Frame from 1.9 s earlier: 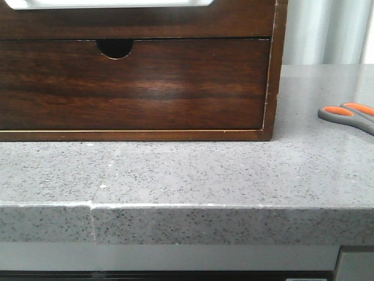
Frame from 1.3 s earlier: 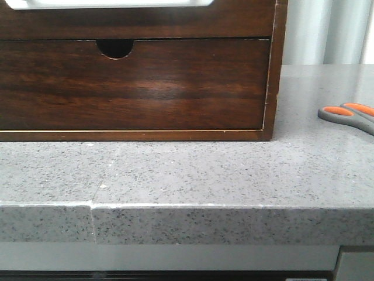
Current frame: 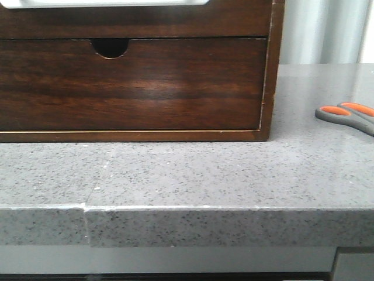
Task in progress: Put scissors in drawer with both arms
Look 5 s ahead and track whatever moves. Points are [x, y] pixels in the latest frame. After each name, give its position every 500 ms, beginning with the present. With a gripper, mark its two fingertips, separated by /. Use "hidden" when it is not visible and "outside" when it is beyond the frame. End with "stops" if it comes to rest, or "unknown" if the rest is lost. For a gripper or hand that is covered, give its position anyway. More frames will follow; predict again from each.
wooden drawer with white handle: [119, 17] [126, 17] [127, 17] [135, 17] [151, 16] [150, 16] [153, 16] [157, 15] [161, 16] [166, 17] [171, 19]
grey and orange scissors: [355, 119] [361, 118] [362, 118] [365, 117] [369, 115] stops
left gripper: outside outside outside [39, 6]/[37, 0] [78, 23]/[74, 0] [82, 6]/[79, 0] [83, 2]/[81, 0] [80, 1]/[79, 0] outside outside outside

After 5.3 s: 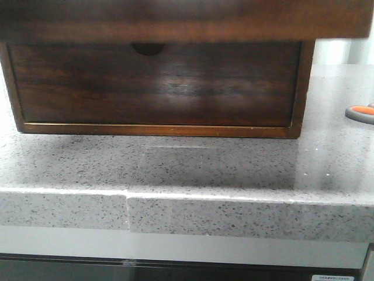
wooden drawer with white handle: [174, 19] [175, 30] [177, 30] [179, 30] [182, 30] stops

